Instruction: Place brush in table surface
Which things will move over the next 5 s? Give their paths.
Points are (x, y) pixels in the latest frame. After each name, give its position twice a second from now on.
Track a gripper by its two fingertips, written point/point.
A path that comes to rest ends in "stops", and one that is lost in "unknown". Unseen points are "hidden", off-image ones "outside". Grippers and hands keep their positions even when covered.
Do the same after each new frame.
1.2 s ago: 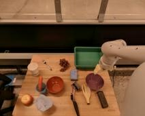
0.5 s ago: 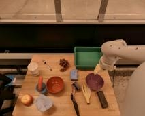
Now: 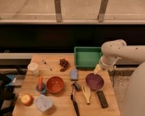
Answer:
robot's right gripper: (97, 73)/(111, 69) (97, 73)/(111, 69) (97, 73)/(111, 70) (91, 78)/(105, 72) (82, 85)/(95, 77) (73, 90)/(85, 81) (73, 90)/(85, 81) (71, 93)/(83, 85) (69, 98)/(81, 90) (68, 99)/(80, 92) (69, 99)/(79, 93)

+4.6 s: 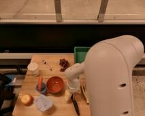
black-handled dish brush: (75, 97) (75, 97) (75, 96) (76, 91) (78, 87) (78, 87) (76, 91) (75, 94) (75, 96) stops
robot's right gripper: (68, 100)/(80, 92) (70, 99)/(78, 94) (74, 96)/(75, 95) (76, 93)/(76, 93) (78, 86)/(79, 86) (78, 85)/(79, 85) (75, 92)/(76, 91) (74, 96)/(75, 95) (69, 99)/(78, 94) (69, 98)/(80, 92) (71, 94)/(82, 87)

